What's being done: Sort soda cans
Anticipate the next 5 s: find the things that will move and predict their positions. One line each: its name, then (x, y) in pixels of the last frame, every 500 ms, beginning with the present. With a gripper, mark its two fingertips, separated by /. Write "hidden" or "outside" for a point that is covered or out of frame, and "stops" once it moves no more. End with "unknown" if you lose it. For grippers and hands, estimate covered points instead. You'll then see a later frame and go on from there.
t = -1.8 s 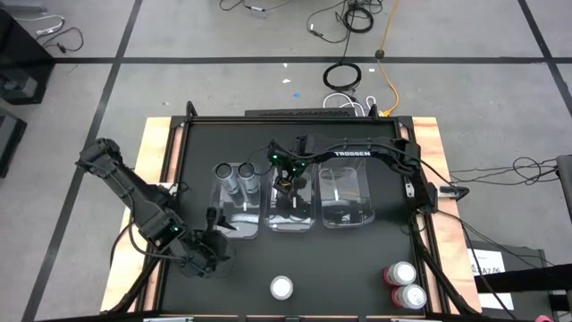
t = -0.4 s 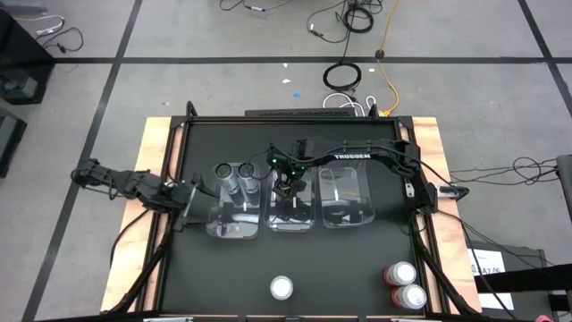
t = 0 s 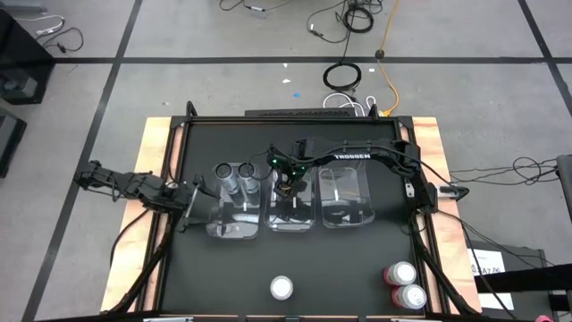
robot's left gripper: (221, 199)/(213, 223) (224, 198)/(216, 222) (226, 191)/(221, 214) (227, 181)/(227, 204) (228, 181)/(227, 204) (228, 184)/(226, 207) (228, 184)/(226, 207) (228, 184)/(226, 207) (228, 191)/(226, 203) (227, 197)/(227, 197) (227, 195)/(227, 198)
robot's right gripper: (280, 188)/(288, 173) (281, 189)/(290, 173) (281, 188)/(290, 173) (281, 188)/(290, 173) (281, 189)/(289, 174) (280, 190)/(290, 174) (281, 190)/(292, 173) (283, 190)/(294, 174) (282, 188)/(293, 171) (284, 198)/(293, 179) (288, 221)/(296, 200)

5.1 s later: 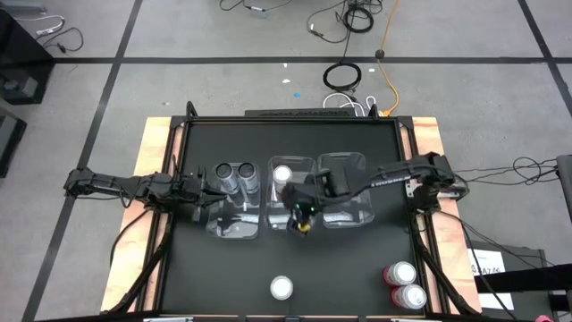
orange can with white top: (282, 287) (282, 287) (282, 287) (282, 287) (282, 287) (282, 284) (282, 281) (282, 280) (282, 280) (282, 280) (277, 259)
robot's right gripper: (289, 227)/(298, 205) (300, 259)/(308, 234) (294, 283)/(301, 255) (284, 289)/(292, 261) (277, 302)/(283, 274) (278, 297)/(284, 271) (278, 291)/(283, 264) (278, 291)/(282, 269) (278, 290)/(282, 270) (278, 289)/(281, 268) (274, 269)/(279, 249)

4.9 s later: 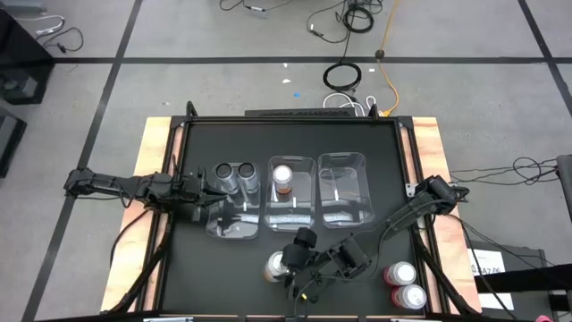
orange can with white top: (277, 267) (279, 229) (291, 203) (301, 190) (302, 185) stops
robot's right gripper: (274, 275)/(279, 254) (273, 237)/(283, 219) (289, 204)/(302, 190) (296, 195)/(308, 183) (295, 184)/(308, 173) (294, 182)/(309, 170) (294, 182)/(309, 170) (294, 182)/(308, 169) (294, 178)/(309, 163) (319, 212)/(333, 194) (341, 256)/(355, 236)

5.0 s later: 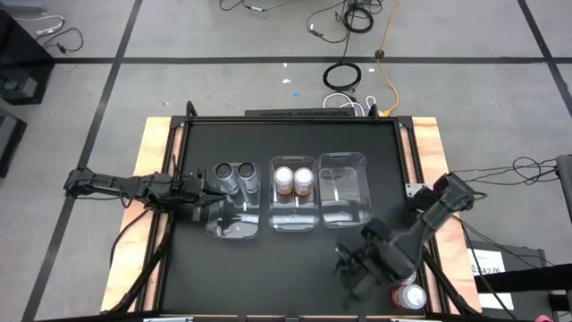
red can with silver top: (399, 274) (399, 274) (399, 274) (399, 274) (399, 274) (399, 274) (400, 273) (401, 273) (398, 268) (381, 250) (364, 231)
robot's right gripper: (341, 256)/(355, 236) (374, 254)/(391, 241) (395, 252)/(414, 240) (396, 264)/(415, 252) (397, 269)/(415, 256) (396, 271)/(417, 256) (395, 276)/(416, 262) (397, 278)/(418, 265) (399, 278)/(414, 269) (394, 269)/(408, 257) (368, 242)/(380, 228)

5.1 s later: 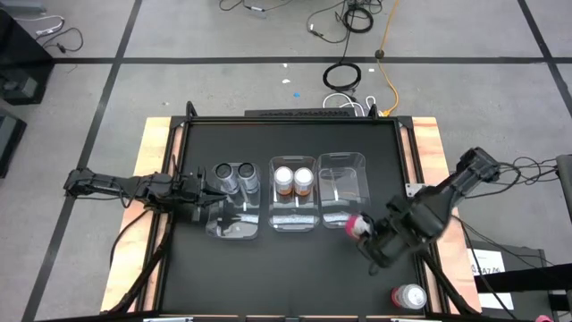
red can with silver top: (360, 227) (340, 187) (329, 174) stops
robot's right gripper: (363, 235)/(375, 221) (341, 191)/(352, 177) (333, 181)/(342, 168) (327, 174)/(335, 161) (327, 175)/(336, 163) (326, 178)/(337, 163) (325, 178)/(335, 162) (328, 174)/(339, 157) (341, 179)/(358, 163) (356, 219)/(372, 202) (354, 264)/(366, 242)

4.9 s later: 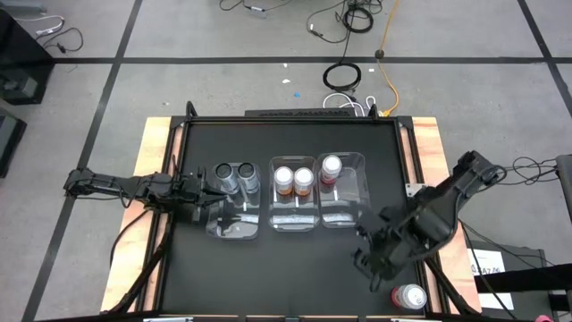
robot's right gripper: (354, 255)/(366, 234) (352, 283)/(363, 260) (334, 298)/(343, 274) (329, 278)/(339, 254) (340, 279)/(353, 256) (374, 283)/(392, 263) (394, 286)/(415, 270) (401, 275)/(420, 260) (399, 287)/(409, 265) (400, 296)/(407, 271) (405, 302)/(409, 274)

